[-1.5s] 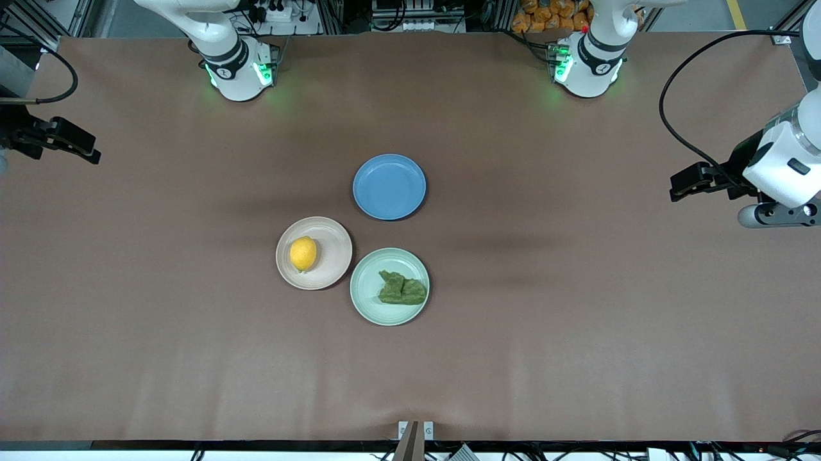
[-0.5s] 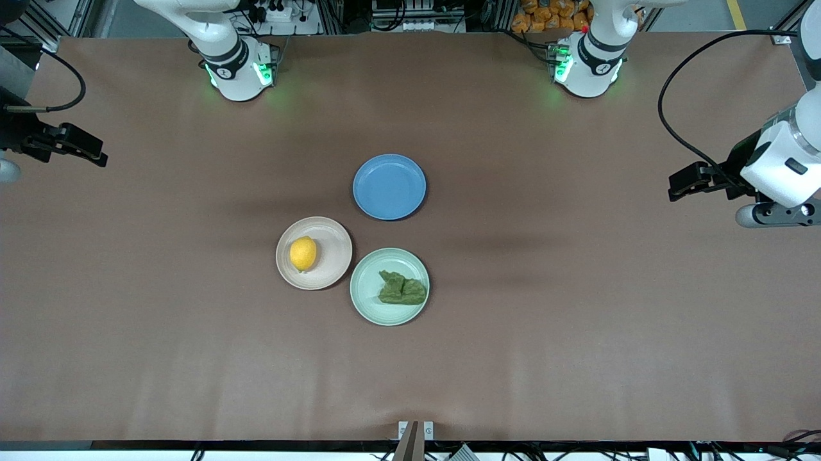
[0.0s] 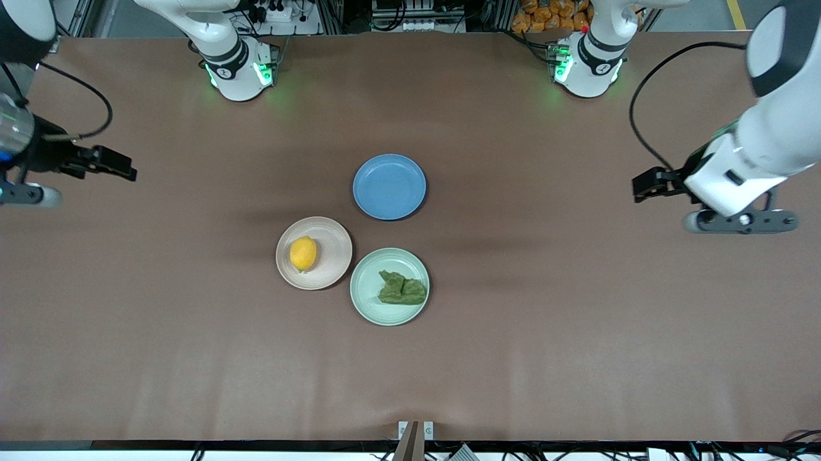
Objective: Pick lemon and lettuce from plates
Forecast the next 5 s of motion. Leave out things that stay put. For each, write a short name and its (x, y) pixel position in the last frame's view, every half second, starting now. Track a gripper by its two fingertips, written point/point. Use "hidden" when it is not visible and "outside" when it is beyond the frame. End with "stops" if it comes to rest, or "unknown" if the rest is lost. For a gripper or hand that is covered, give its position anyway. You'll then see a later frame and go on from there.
robot's left gripper: (638, 199)/(689, 199) (582, 209)/(630, 212) (515, 234)/(557, 238) (457, 258)/(495, 259) (422, 279)/(457, 277) (399, 284)/(432, 280) (393, 287)/(424, 282) (394, 293)/(424, 288) (393, 295)/(423, 289) (391, 294)/(420, 288) (394, 293)/(411, 289)
robot's right gripper: (87, 174)/(134, 176) (133, 204)/(176, 203) (176, 214)/(216, 217) (215, 235)/(253, 237) (242, 243)/(279, 245) (267, 245)/(302, 250) (281, 248)/(314, 253) (283, 247)/(316, 252) (285, 248)/(318, 254) (290, 248)/(322, 254) (296, 250)/(319, 254)

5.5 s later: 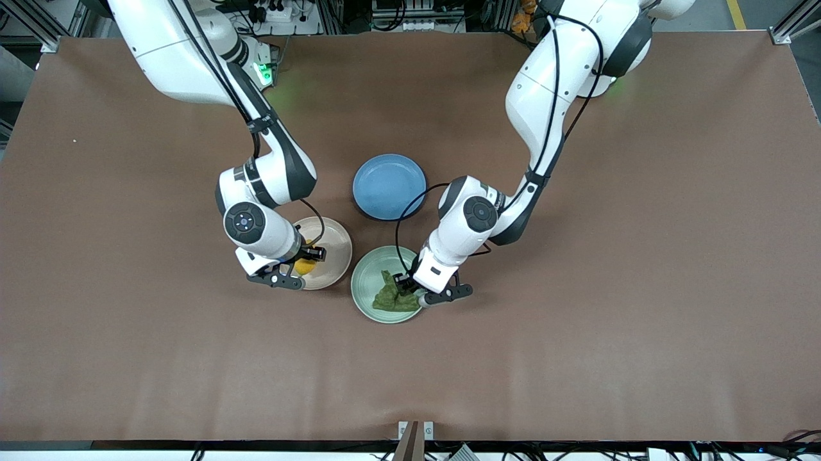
yellow lemon: (304, 259) (275, 257) (255, 253) (232, 249) (209, 246) (186, 242) (188, 248) (193, 253) stops
green lettuce leaf: (396, 292) (395, 293) (396, 293) (417, 285) (443, 276) (468, 266) (508, 256) (543, 249) (563, 250) (584, 252) (590, 252)
robot's left gripper: (399, 293)/(407, 291) (401, 292)/(402, 292) (400, 292)/(401, 292) (416, 283)/(417, 283) (431, 277)/(432, 277) (468, 264)/(469, 264) (511, 251)/(512, 251) (547, 247)/(547, 247) (570, 249)/(571, 249) (594, 251)/(594, 251) (596, 250)/(598, 250)
robot's right gripper: (295, 253)/(318, 257) (267, 252)/(292, 256) (247, 249)/(272, 252) (227, 245)/(252, 246) (205, 242)/(229, 242) (174, 240)/(198, 239) (179, 246)/(202, 245) (184, 251)/(207, 250) (172, 253)/(206, 250) (166, 244)/(201, 241) (165, 226)/(200, 223)

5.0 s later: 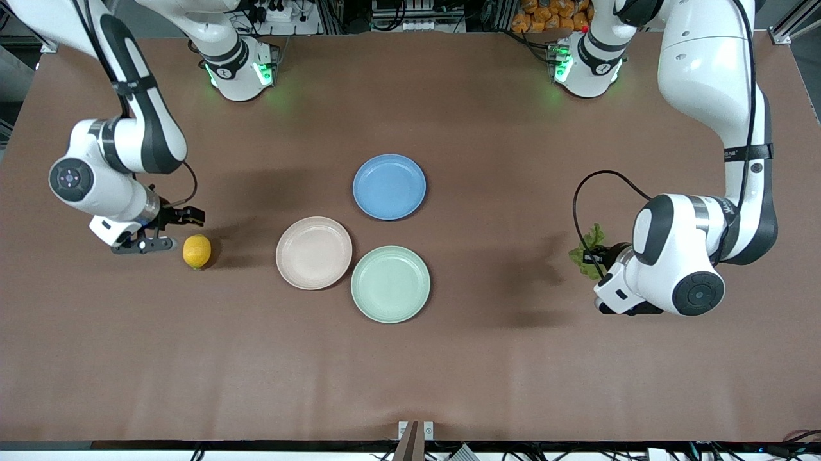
green lettuce leaf: (590, 252) (588, 271) stops
robot's left gripper: (596, 250)/(598, 250) (588, 250)/(616, 251) (586, 251)/(625, 253) (592, 254)/(634, 256) (615, 250)/(661, 252) (668, 218)/(721, 220) (711, 187)/(767, 188) (741, 154)/(800, 158) (719, 152)/(776, 158) (679, 178)/(730, 185) (679, 181)/(730, 185)
robot's right gripper: (165, 226)/(200, 223) (172, 207)/(209, 204) (159, 204)/(197, 202) (135, 205)/(176, 204) (97, 201)/(144, 201) (61, 190)/(114, 190) (53, 181)/(107, 181) (52, 181)/(105, 181) (58, 177)/(110, 176) stops

